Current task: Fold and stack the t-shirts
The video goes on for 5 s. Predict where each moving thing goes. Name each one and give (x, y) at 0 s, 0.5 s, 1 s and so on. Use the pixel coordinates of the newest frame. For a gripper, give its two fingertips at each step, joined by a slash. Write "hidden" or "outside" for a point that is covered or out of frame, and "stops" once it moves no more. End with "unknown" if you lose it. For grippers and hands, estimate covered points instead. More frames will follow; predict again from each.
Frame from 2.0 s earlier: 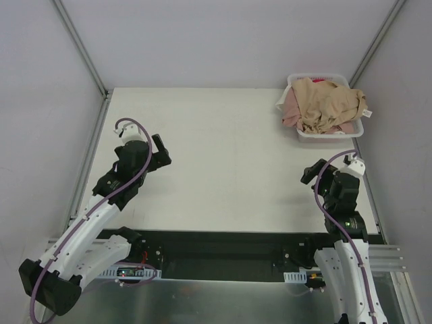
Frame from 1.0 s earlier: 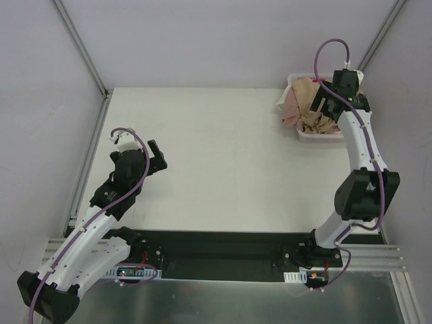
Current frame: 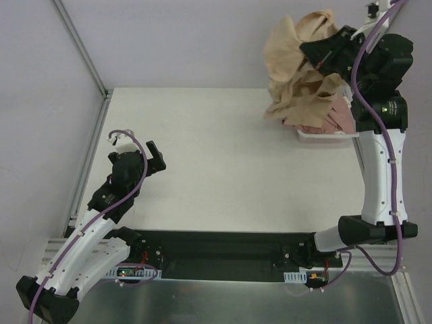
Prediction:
tan t-shirt: (304, 73) (210, 131) (203, 170) (203, 173) (203, 173) (203, 173) (201, 176) (203, 176) (203, 174) (211, 169) (178, 170)
robot's left gripper: (135, 160)/(160, 153) (135, 160)/(159, 153) (135, 166)/(159, 157) (124, 198)/(141, 180) (123, 207)/(138, 187) (124, 208)/(139, 189) (125, 208)/(140, 189) (139, 213)/(154, 195) (148, 205)/(148, 205) (143, 169)/(143, 168) (79, 111)/(80, 110)
robot's right gripper: (303, 45)/(304, 45) (224, 69)/(224, 69) (266, 138)/(286, 144) (203, 172)/(223, 164) (181, 187)/(195, 180) (187, 186)/(191, 184) (198, 186)/(198, 186) (230, 169)/(230, 169) (241, 173)/(241, 173) (264, 156)/(264, 156) (326, 111)/(326, 111)

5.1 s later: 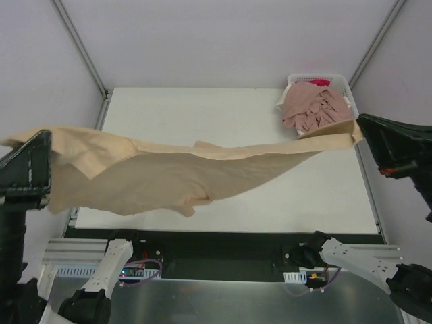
tan t-shirt: (169, 170) (192, 197) (199, 179) (197, 190) (196, 190) (201, 178) (207, 161) (208, 148) stops
robot's left gripper: (45, 125)/(45, 125) (47, 89)/(47, 89) (140, 98)/(159, 86) (134, 118)/(155, 107) (149, 163)/(170, 154) (156, 162)/(176, 154) (171, 133)/(188, 124) (161, 134)/(181, 126) (137, 189)/(153, 175) (145, 184)/(151, 179) (137, 181)/(137, 181)
robot's right gripper: (357, 113)/(357, 113) (353, 89)/(353, 89) (268, 108)/(280, 109) (244, 124)/(266, 122) (237, 172)/(258, 170) (244, 164)/(264, 165) (253, 139)/(273, 142) (247, 140)/(268, 139) (265, 186)/(287, 186) (269, 187)/(291, 188) (272, 191)/(294, 194)

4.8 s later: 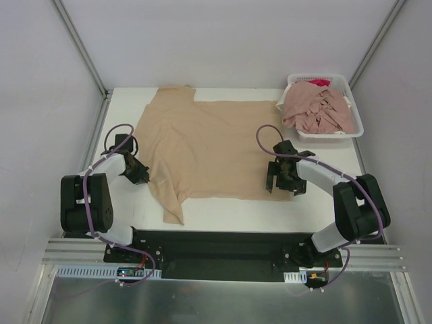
robot's left gripper: (146, 180)/(146, 180) (122, 178)/(124, 176) (122, 172)/(139, 155) (168, 190)/(189, 179) (183, 196)/(204, 189) (178, 194)/(199, 185) (153, 226)/(168, 218) (159, 235)/(170, 228) (166, 229)/(167, 228) (165, 215)/(165, 215) (161, 211)/(161, 211)
robot's right gripper: (272, 191)/(294, 194) (272, 191)/(294, 195) (272, 185)/(295, 189) (250, 186)/(271, 189) (258, 182)/(279, 187) (266, 178)/(288, 182) (269, 183)/(291, 187) (279, 186)/(301, 193) (280, 188)/(301, 196) (284, 189)/(305, 198) (284, 190)/(302, 199)

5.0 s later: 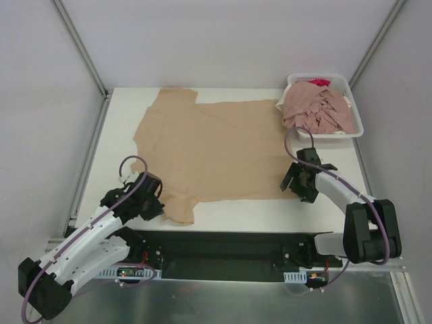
tan t-shirt: (211, 151) (208, 154) (208, 154) (209, 146) (209, 138) (210, 136) (211, 138) (211, 144) (207, 167) (206, 177) (206, 177)
robot's left gripper: (161, 211)/(161, 211) (156, 212)/(156, 212) (157, 211)/(157, 211) (162, 169)/(162, 169) (158, 137)/(158, 137) (157, 129)/(167, 120) (150, 150)/(166, 134) (157, 169)/(172, 153) (146, 207)/(161, 188) (158, 195)/(173, 182) (170, 174)/(170, 174)
robot's right gripper: (284, 190)/(301, 199) (293, 196)/(293, 196) (290, 199)/(290, 199) (287, 169)/(287, 169) (289, 148)/(290, 148) (287, 143)/(291, 145) (269, 151)/(290, 156) (257, 161)/(278, 164) (256, 196)/(277, 200) (259, 190)/(281, 194) (265, 190)/(287, 194)

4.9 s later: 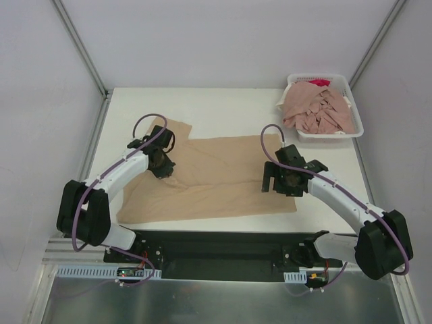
robot's left gripper: (169, 174)/(169, 174) (185, 160)/(186, 160) (179, 150)/(201, 142) (149, 100)/(169, 92) (151, 111)/(167, 111) (157, 115)/(164, 115) (159, 119)/(160, 119) (155, 116)/(156, 116) (156, 131)/(156, 131) (157, 134)/(157, 134) (159, 134)/(159, 134)
robot's right gripper: (264, 190)/(286, 194) (268, 188)/(290, 192) (269, 176)/(292, 179) (260, 156)/(283, 159) (263, 157)/(286, 159) (264, 157)/(287, 159) (265, 144)/(288, 147) (261, 125)/(280, 129) (263, 132)/(277, 136) (266, 135)/(283, 138) (271, 137)/(277, 138)

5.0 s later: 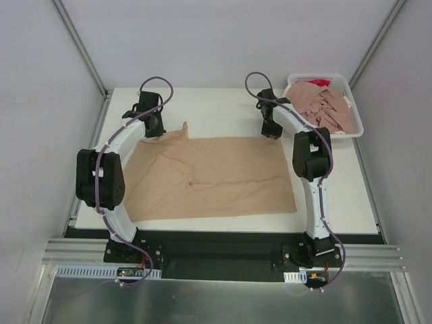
tan t-shirt: (206, 178) (207, 179) (208, 187) (208, 190) (209, 191) (209, 192) (209, 189) (222, 173) (226, 163) (223, 157) (223, 157)
robot's left gripper: (159, 134)/(159, 134) (157, 139)/(157, 138) (153, 165)/(153, 165) (146, 180)/(146, 180) (143, 194)/(145, 193) (131, 200)/(151, 184) (157, 191)/(176, 177) (189, 137)/(206, 125) (225, 114)/(237, 101) (220, 106)/(232, 92) (187, 84)/(206, 73)
robot's right gripper: (271, 137)/(277, 138) (273, 141)/(273, 141) (278, 153)/(278, 153) (282, 158)/(283, 159) (285, 177)/(290, 177) (280, 183)/(305, 185) (254, 177)/(274, 181) (238, 201)/(258, 203) (216, 214)/(233, 211) (218, 209)/(238, 204) (252, 189)/(276, 189)

